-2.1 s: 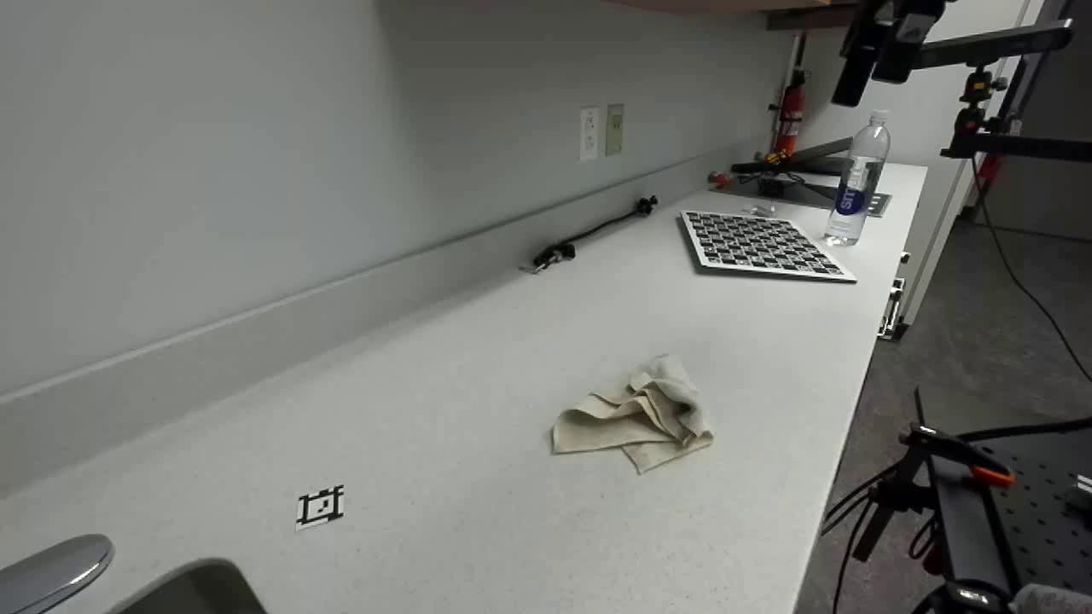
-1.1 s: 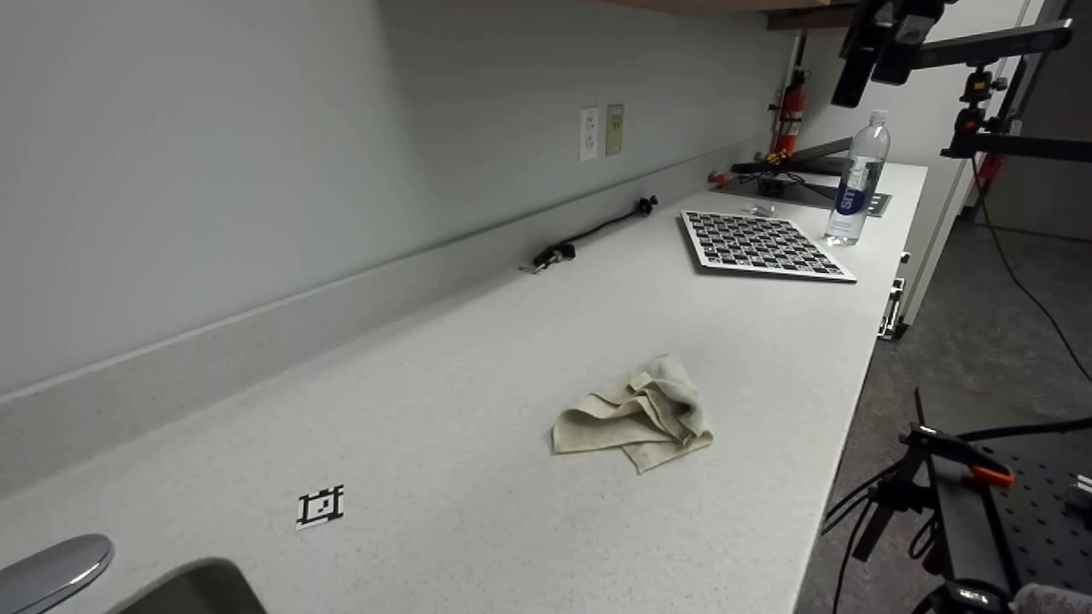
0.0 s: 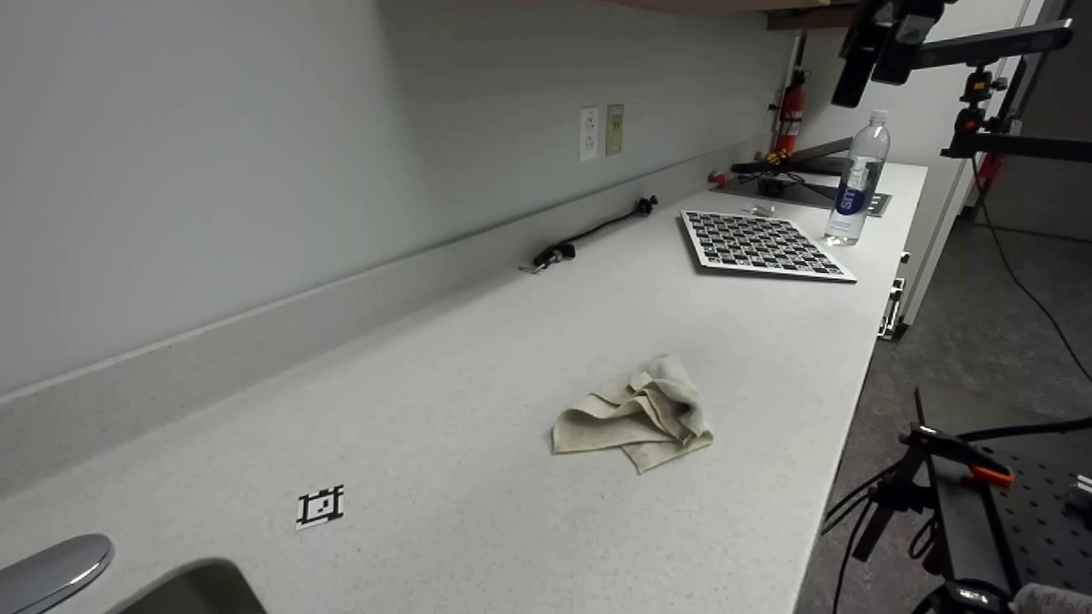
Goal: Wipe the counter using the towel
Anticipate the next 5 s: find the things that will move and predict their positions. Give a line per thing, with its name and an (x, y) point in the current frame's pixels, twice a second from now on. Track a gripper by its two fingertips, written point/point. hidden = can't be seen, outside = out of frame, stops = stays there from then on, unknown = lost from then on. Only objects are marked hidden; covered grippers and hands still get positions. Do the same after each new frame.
gripper: (846, 104)/(885, 84) (846, 117)/(883, 99) (817, 185)/(841, 194) (751, 260)/(767, 291) (701, 303)/(711, 340) (699, 302)/(709, 338) (692, 329)/(707, 363) (648, 363)/(659, 399) (613, 377)/(611, 417) (599, 375)/(595, 419) (598, 380)/(591, 428)

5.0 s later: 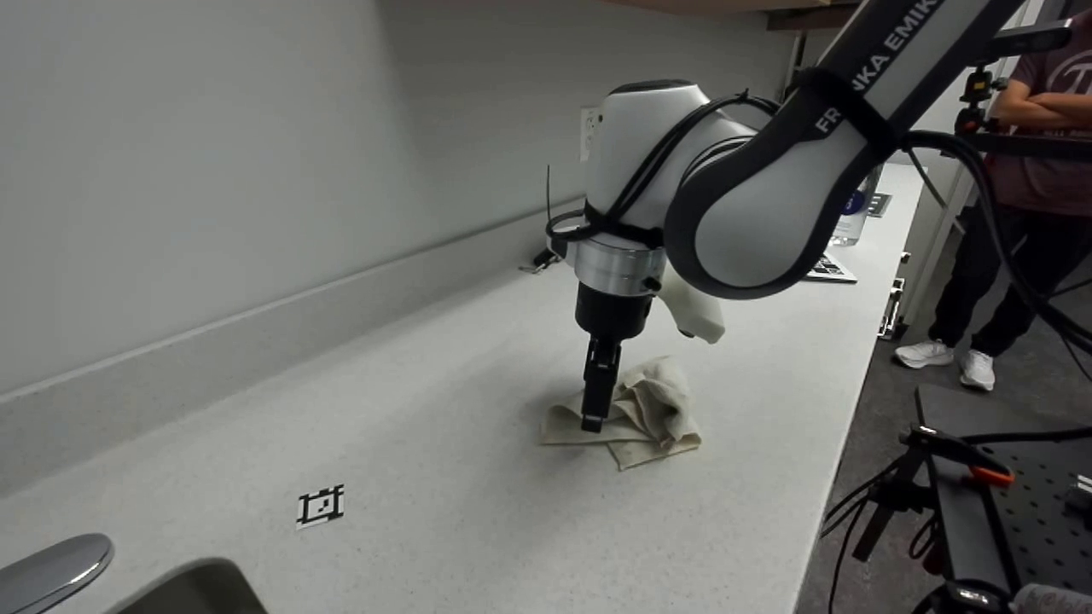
beige towel: (630, 414) (628, 414) (628, 414) (628, 414) (628, 414) (643, 385) (662, 346) (659, 343) (636, 356) (612, 371) (565, 420)
gripper: (598, 380)/(591, 428) (627, 371)/(620, 418) (650, 384)/(643, 423) (640, 389)/(637, 403) (635, 394)/(635, 397) (653, 369)/(652, 371) (690, 317)/(688, 319) (690, 315)/(688, 317) (656, 337)/(654, 339) (624, 351)/(622, 354) (571, 393)/(570, 396)

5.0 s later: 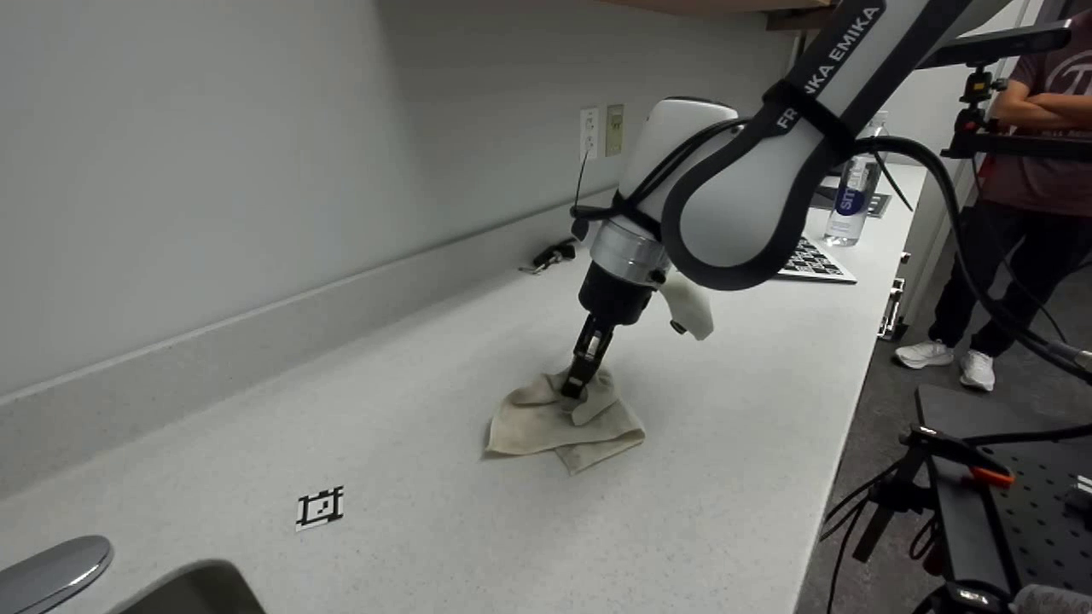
beige towel: (565, 420) (563, 424) (604, 390) (648, 352) (657, 340) (630, 356) (594, 386) (578, 400) (601, 381) (624, 362) (617, 366)
gripper: (571, 393)/(570, 396) (566, 398)/(565, 401) (618, 357)/(617, 360) (684, 321)/(683, 323) (687, 325)/(686, 328) (642, 347)/(641, 350) (593, 381)/(592, 384) (594, 379)/(593, 382) (639, 346)/(638, 348) (666, 336)/(665, 338) (640, 351)/(639, 353)

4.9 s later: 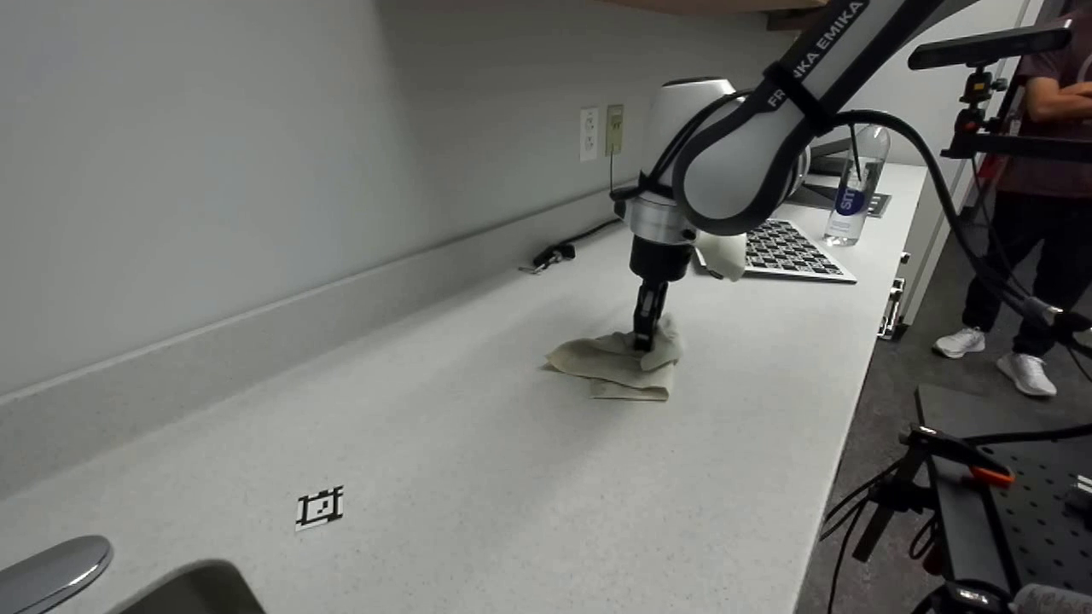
beige towel: (621, 362) (591, 397) (575, 435) (595, 405) (612, 381) (607, 397) (603, 414) (596, 438) (591, 450) stops
gripper: (645, 348)/(644, 350) (611, 376)/(611, 379) (592, 403)/(592, 406) (595, 397)/(595, 399) (639, 351)/(639, 353) (660, 350)/(659, 353) (638, 377)/(638, 380) (619, 414)/(620, 419) (617, 421)/(628, 451) (609, 405)/(624, 450) (623, 390)/(644, 440)

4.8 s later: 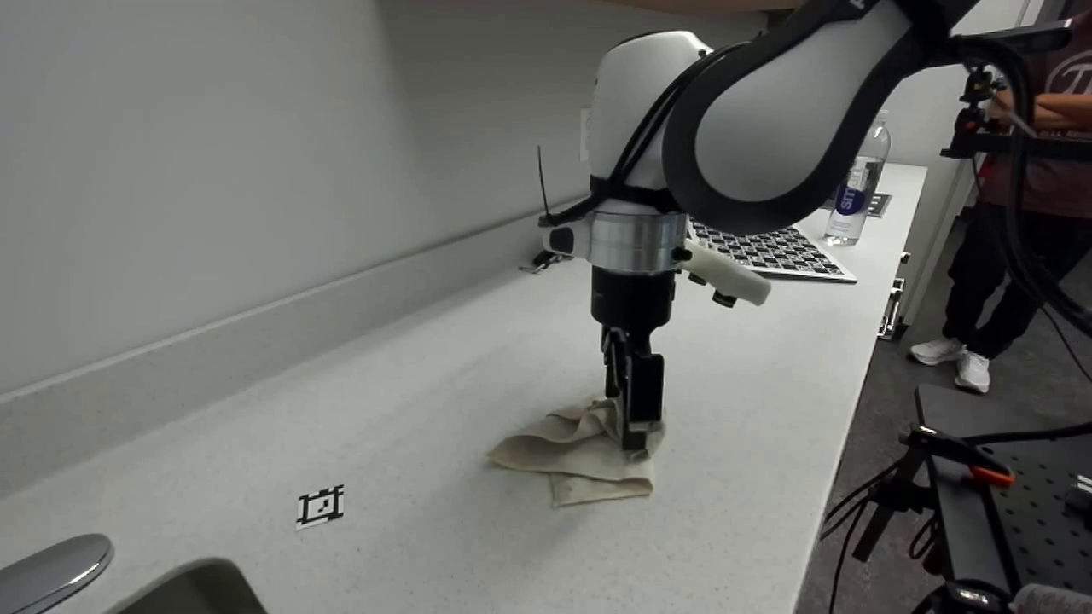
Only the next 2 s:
gripper: (615, 398)/(633, 445) (634, 367)/(662, 422) (652, 319)/(689, 378) (659, 300)/(699, 361) (659, 301)/(700, 361)

